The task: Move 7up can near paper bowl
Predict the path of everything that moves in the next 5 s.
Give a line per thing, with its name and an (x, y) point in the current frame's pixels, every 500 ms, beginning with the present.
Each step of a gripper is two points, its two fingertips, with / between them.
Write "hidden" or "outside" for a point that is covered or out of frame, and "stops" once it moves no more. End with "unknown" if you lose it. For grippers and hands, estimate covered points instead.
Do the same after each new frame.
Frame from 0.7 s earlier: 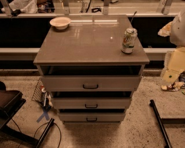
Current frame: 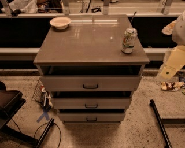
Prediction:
robot gripper with yellow fingers: (160, 78)/(163, 31) (158, 74)/(172, 36) (155, 70)/(180, 40) (150, 58)/(182, 33) (147, 51)/(182, 29) (142, 48)/(175, 29) (130, 44)/(158, 31) (124, 44)/(150, 31) (117, 43)/(142, 30) (120, 39)/(133, 31) (120, 38)/(129, 32)

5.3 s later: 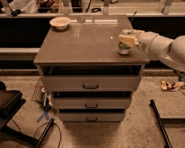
7up can: (125, 42) (122, 37) (113, 25) (101, 15) (86, 12) (82, 6) (81, 5) (77, 11) (75, 17) (75, 20) (75, 21)
robot gripper with yellow fingers: (120, 38)/(128, 32) (116, 33)/(125, 27) (108, 20)/(115, 14) (96, 9)/(103, 3) (81, 5)/(87, 0) (77, 0)/(83, 0) (75, 0)/(81, 0) (70, 5)/(77, 2) (68, 12)/(74, 7) (69, 15)/(75, 10) (69, 16)/(75, 12)

